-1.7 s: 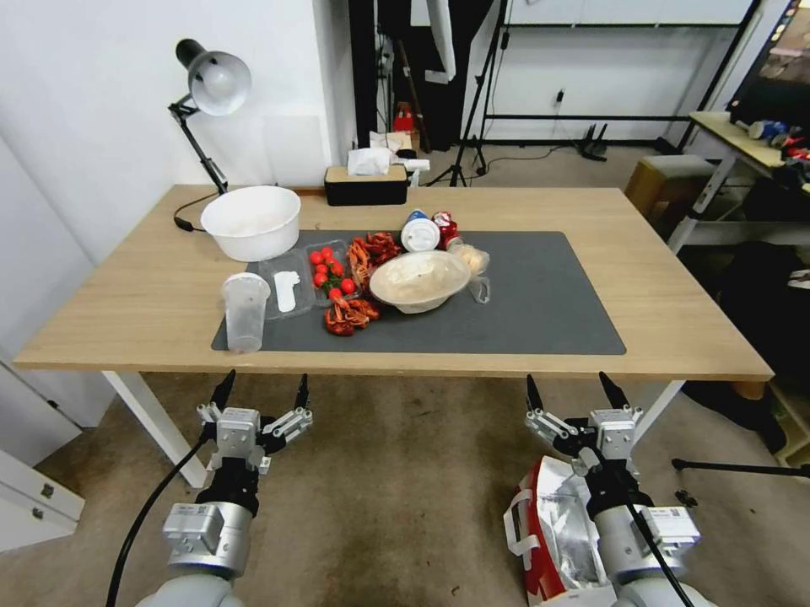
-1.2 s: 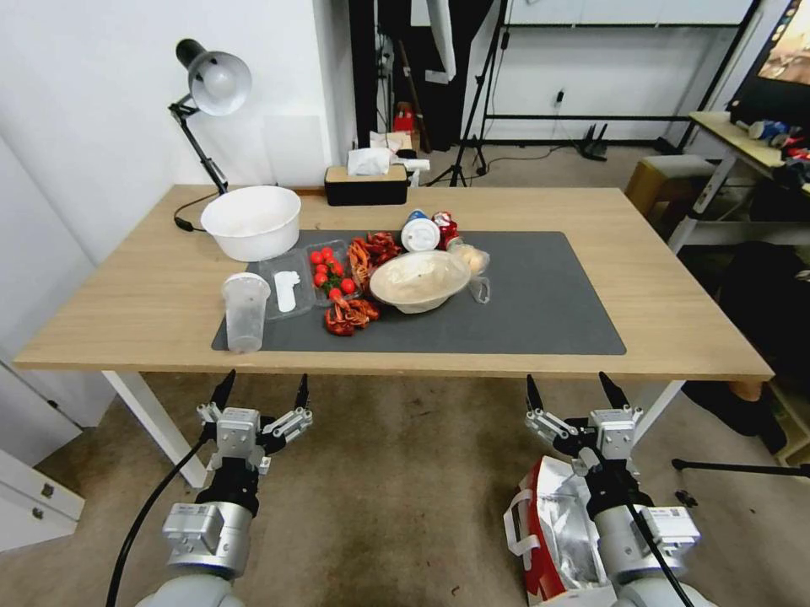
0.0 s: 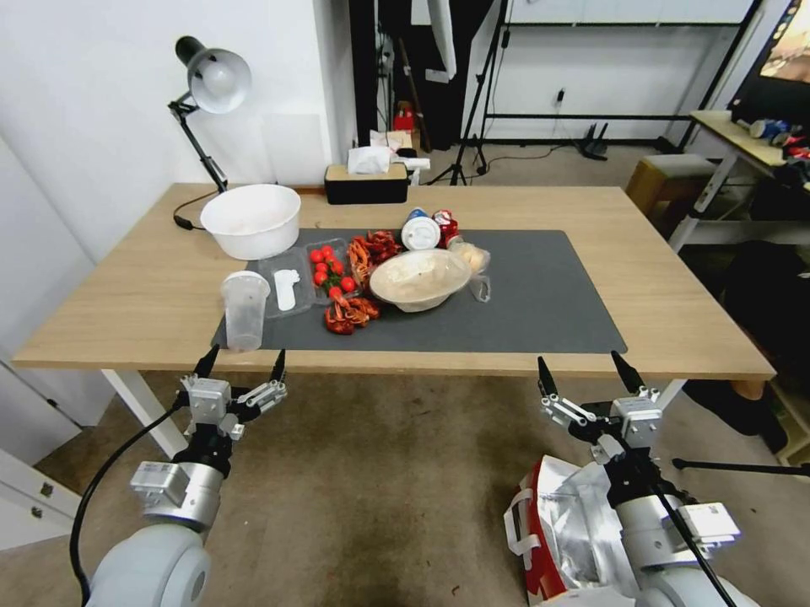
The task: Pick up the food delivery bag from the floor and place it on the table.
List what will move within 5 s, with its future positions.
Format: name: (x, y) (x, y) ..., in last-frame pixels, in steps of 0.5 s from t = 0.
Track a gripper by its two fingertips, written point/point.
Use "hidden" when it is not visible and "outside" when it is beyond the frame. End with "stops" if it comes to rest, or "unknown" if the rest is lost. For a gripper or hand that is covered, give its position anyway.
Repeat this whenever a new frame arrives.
red and white delivery bag: (580, 540) (582, 537) (584, 534) (587, 531) (591, 527) (594, 524) (597, 521) (601, 518) (604, 515) (609, 513) (614, 509)
robot's right gripper: (613, 354)/(542, 359) (617, 352)/(544, 356) (622, 351)/(548, 354) (617, 353)/(545, 356) (612, 355)/(542, 357) (614, 354)/(544, 356) (616, 355)/(545, 356) (620, 352)/(549, 353) (627, 351)/(557, 350) stops

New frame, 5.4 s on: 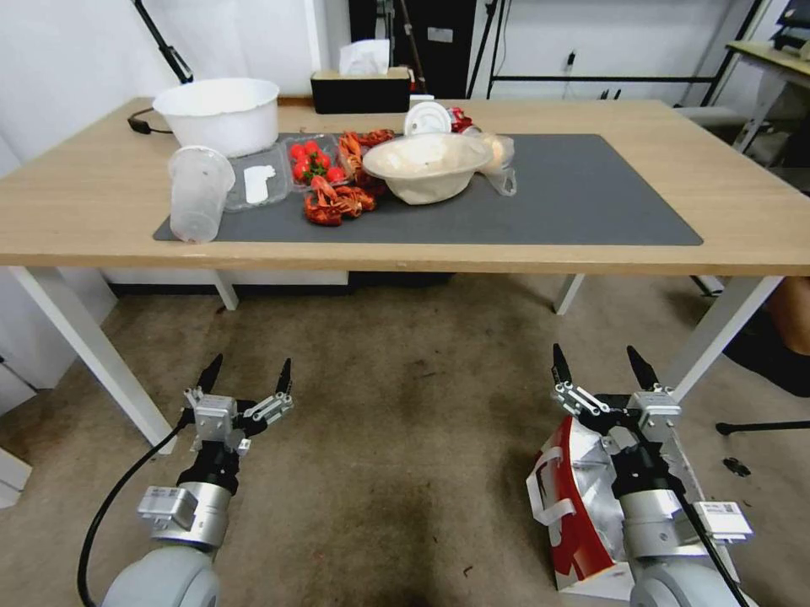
red and white delivery bag: (618, 507) (622, 504) (627, 500) (633, 498) (638, 494) (644, 490) (649, 486) stops
robot's left gripper: (224, 355)/(290, 360) (227, 359)/(293, 365) (229, 358)/(294, 363) (231, 357)/(296, 363) (229, 357)/(294, 363) (231, 358)/(296, 364) (231, 358)/(296, 363) (232, 353)/(297, 360) (230, 360)/(293, 365) (232, 364)/(294, 368) (236, 369)/(297, 372)
robot's right gripper: (629, 348)/(558, 346) (628, 348)/(557, 346) (626, 348)/(556, 345) (626, 349)/(557, 346) (628, 351)/(558, 347) (629, 351)/(559, 347) (632, 350)/(562, 345) (658, 344)/(586, 338) (732, 346)/(655, 344) (746, 353)/(673, 357) (752, 377)/(683, 380)

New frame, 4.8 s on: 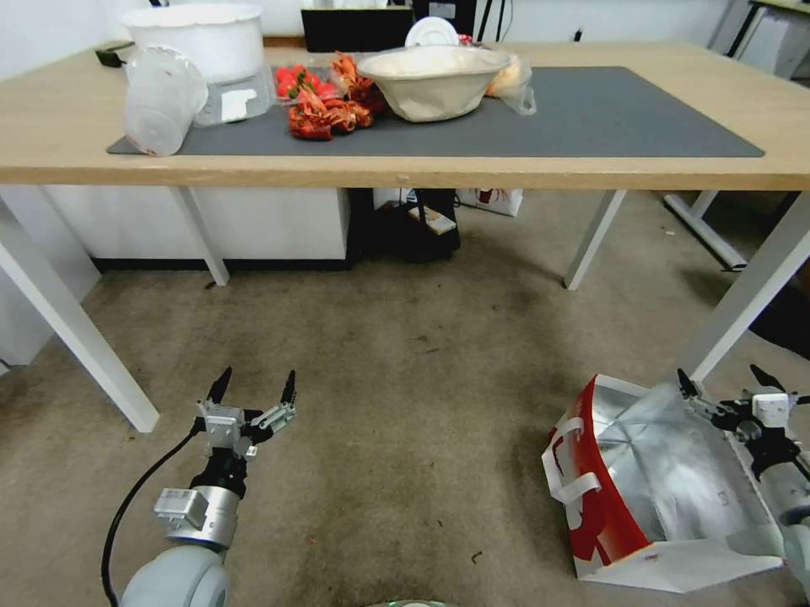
red and white delivery bag: (649, 486) (649, 486) (649, 486) (649, 486) (647, 485) (640, 471) (616, 468) (580, 469) (577, 466) (575, 481) (575, 503)
robot's left gripper: (233, 368)/(294, 371) (237, 369)/(298, 372) (233, 369)/(295, 372) (233, 369)/(295, 371) (230, 369)/(292, 371) (228, 367)/(291, 370) (222, 364)/(284, 366) (215, 361)/(279, 361) (219, 358)/(282, 361) (215, 356)/(279, 360) (214, 353)/(279, 357)
robot's right gripper: (752, 366)/(681, 370) (741, 386)/(679, 388) (730, 395)/(675, 397) (706, 401)/(683, 401) (692, 403)/(692, 403) (673, 379)/(673, 379) (638, 351)/(638, 351) (588, 332)/(587, 333) (577, 314)/(577, 314) (576, 324)/(576, 324) (581, 342)/(581, 342)

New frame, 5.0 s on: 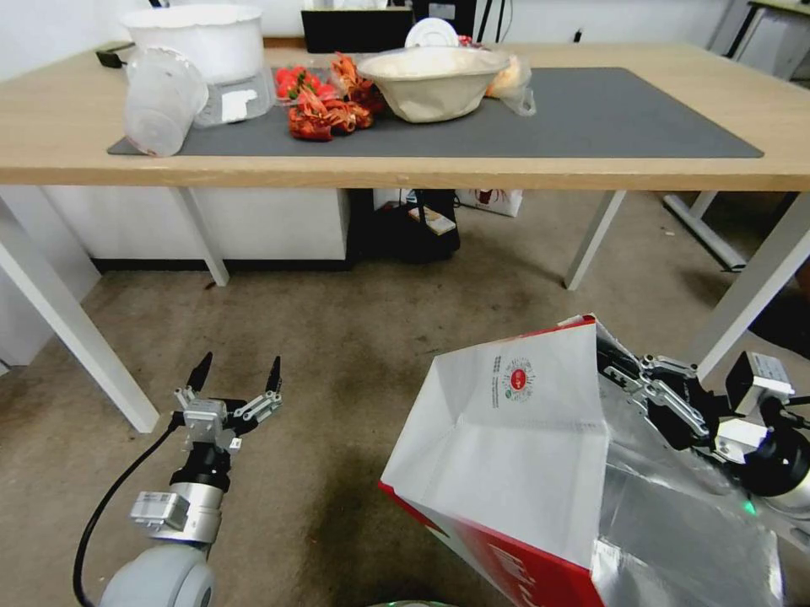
robot's right gripper: (581, 342)/(581, 342) (583, 344)/(583, 344) (586, 349)/(586, 349) (589, 348)/(589, 348) (589, 345)/(589, 346) (591, 346)/(591, 346) (592, 346)/(592, 346) (592, 350)/(592, 351) stops

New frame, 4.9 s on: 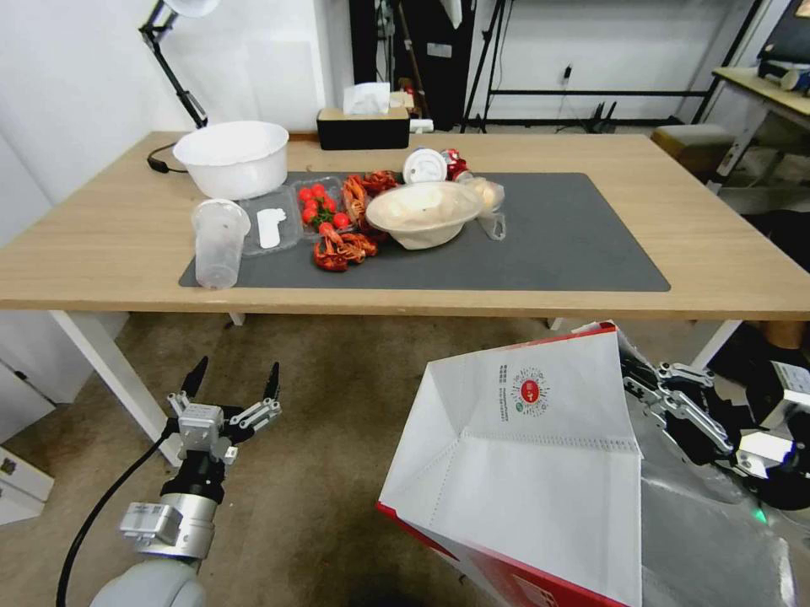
red and white delivery bag: (581, 515) (579, 517) (577, 518) (574, 518) (571, 517) (570, 517) (570, 516) (569, 501) (564, 454) (561, 367) (585, 285)
robot's right gripper: (596, 351)/(596, 351) (596, 352)/(596, 352) (591, 355)/(591, 355) (586, 356)/(586, 356) (582, 354)/(582, 355) (582, 354)/(582, 355) (584, 353)/(584, 353) (586, 347)/(586, 347) (608, 288)/(608, 289) (650, 164)/(650, 164) (706, 86)/(706, 86)

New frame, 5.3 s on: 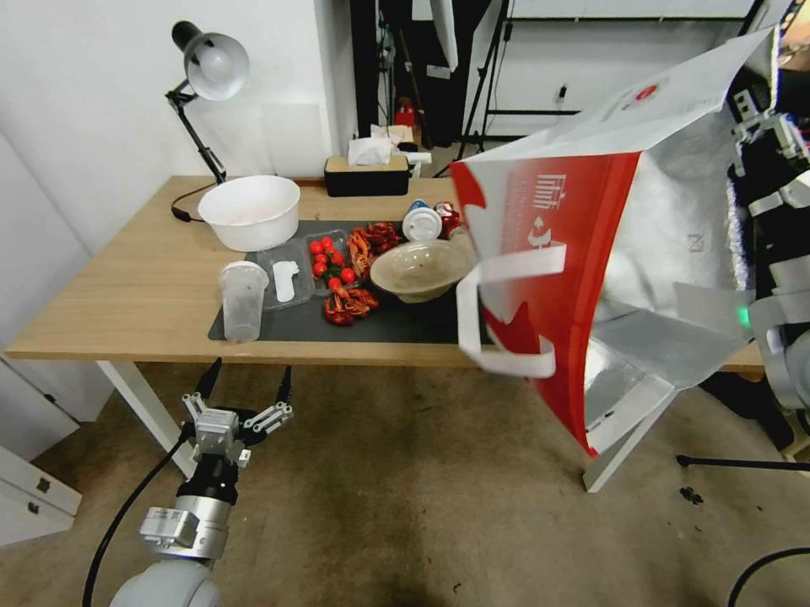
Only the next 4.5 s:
red and white delivery bag: (605, 243) (636, 239) (645, 239) (627, 232) (604, 223) (592, 214) stops
robot's right gripper: (742, 67)/(741, 67) (763, 95)/(763, 95) (762, 131)/(762, 131) (773, 141)/(763, 136) (783, 149)/(749, 132) (784, 151)/(729, 137) (708, 247)/(641, 248) (656, 323)/(596, 325) (643, 361)/(585, 360) (645, 363)/(587, 361)

